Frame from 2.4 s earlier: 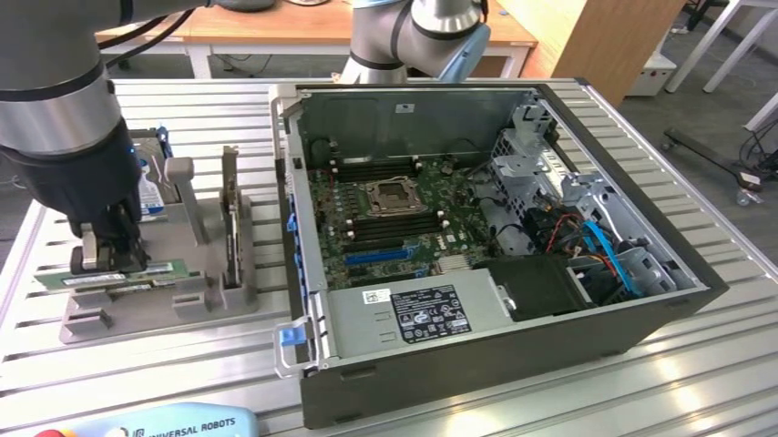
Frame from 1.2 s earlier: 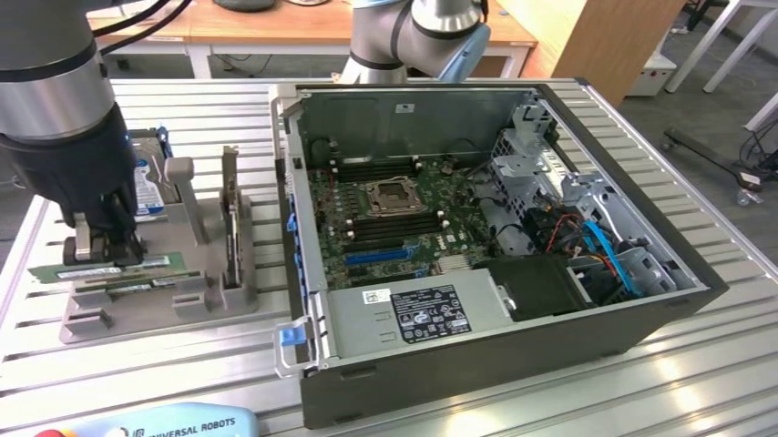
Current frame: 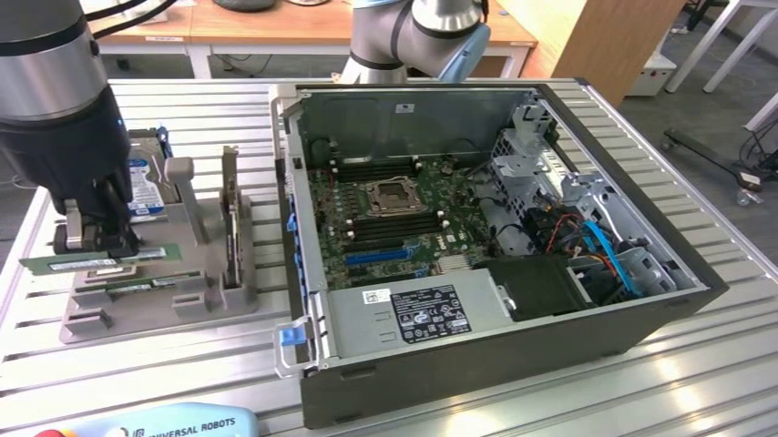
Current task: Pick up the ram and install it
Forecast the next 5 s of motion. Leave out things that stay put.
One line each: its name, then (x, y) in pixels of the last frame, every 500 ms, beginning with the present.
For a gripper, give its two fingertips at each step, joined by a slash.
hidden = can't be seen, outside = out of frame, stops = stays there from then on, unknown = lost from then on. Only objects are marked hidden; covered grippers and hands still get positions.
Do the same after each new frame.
green RAM stick: (101, 259) (99, 257) (98, 255) (96, 253) (94, 251) (92, 248) (90, 245) (88, 244) (85, 242) stops
black robot gripper: (120, 257)/(122, 251) (119, 255)/(120, 249) (118, 253)/(119, 247) (116, 251)/(118, 245) (115, 249)/(116, 242) (114, 247)/(115, 241) (112, 244)/(113, 238) (110, 242)/(112, 236) (109, 240)/(110, 233) stops

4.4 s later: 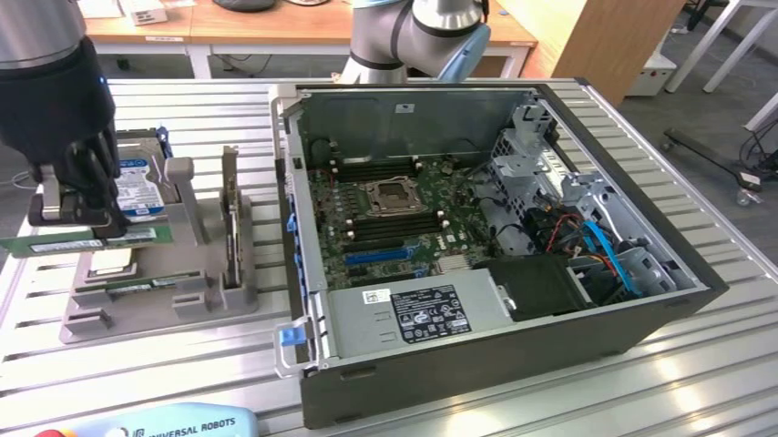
green RAM stick: (84, 240) (82, 238) (80, 235) (78, 233) (75, 229) (72, 225) (69, 222) (67, 218) (64, 214) (61, 209) (58, 204)
black robot gripper: (108, 238)/(109, 232) (106, 236)/(108, 230) (105, 234)/(106, 228) (103, 231)/(105, 225) (101, 227)/(102, 221) (98, 223)/(99, 216) (96, 218)/(97, 212) (93, 214)/(95, 208) (91, 210)/(92, 204) (88, 205)/(89, 199) (85, 201)/(86, 195)

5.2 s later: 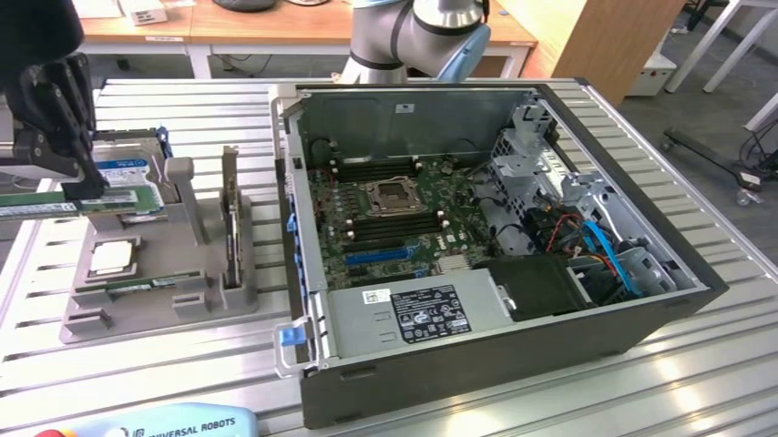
green RAM stick: (57, 203) (54, 199) (51, 195) (48, 191) (45, 187) (41, 182) (37, 177) (34, 172) (30, 167) (26, 161) (21, 155)
black robot gripper: (84, 199)/(85, 193) (81, 196)/(82, 190) (78, 191)/(79, 185) (76, 187)/(77, 181) (72, 183)/(74, 177) (68, 177)/(70, 171) (64, 171)/(67, 165) (60, 166)/(63, 160) (56, 161)/(59, 154) (52, 155)/(55, 149) (48, 149)/(51, 143)

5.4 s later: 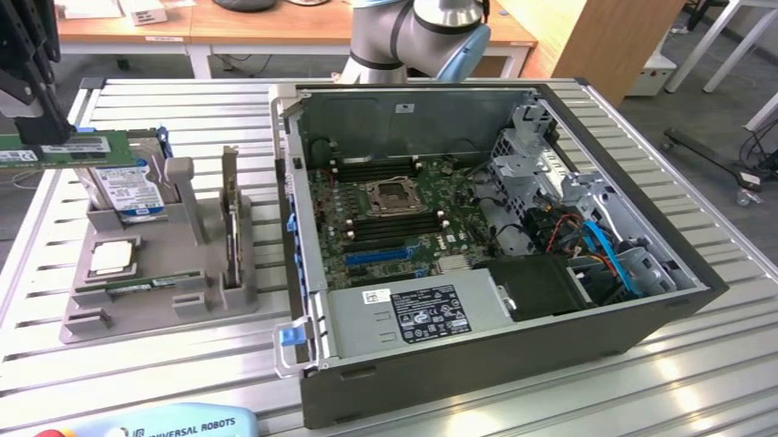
green RAM stick: (18, 151) (13, 144) (8, 139) (3, 134) (1, 128) (0, 121) (0, 112) (0, 104) (0, 97) (0, 87) (0, 81)
black robot gripper: (45, 144)/(47, 138) (39, 138)/(41, 131) (34, 131)/(36, 125) (30, 125)/(32, 119) (25, 119)/(27, 113) (19, 111)/(22, 105) (13, 103)/(16, 96) (9, 95)/(11, 89) (4, 87)/(6, 81) (0, 78)/(2, 72) (0, 70)/(2, 65)

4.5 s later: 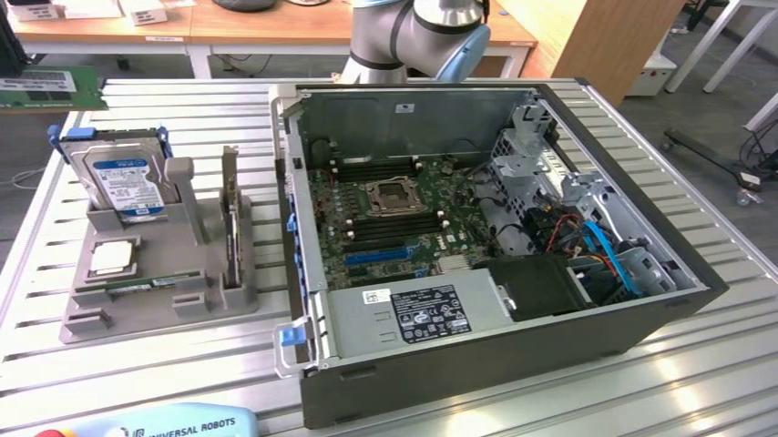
green RAM stick: (0, 87) (0, 81) (0, 76) (0, 75) (0, 70) (4, 60) (20, 59) (44, 61) (64, 62) (69, 65) (72, 68)
black robot gripper: (0, 78)/(2, 72) (0, 70)/(2, 65) (0, 66)/(2, 61) (4, 65)/(7, 59) (19, 59)/(21, 53) (32, 51)/(35, 45) (49, 51)/(51, 45) (74, 52)/(76, 46) (95, 54)/(97, 48) (101, 58)/(103, 51) (104, 60)/(106, 54)

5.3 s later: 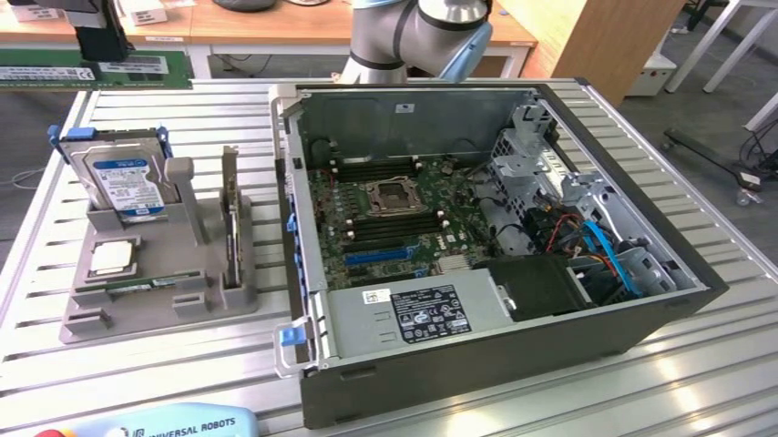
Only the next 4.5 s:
green RAM stick: (73, 69) (74, 69) (81, 69) (100, 69) (115, 69) (133, 70) (154, 70) (179, 70) (198, 70) (218, 70)
black robot gripper: (105, 62)/(107, 56) (105, 62)/(108, 56) (112, 62)/(115, 56) (132, 62)/(134, 56) (148, 62)/(151, 56) (166, 63)/(168, 57) (188, 63)/(190, 57) (213, 63)/(215, 57) (232, 63)/(233, 57) (250, 63)/(252, 57)

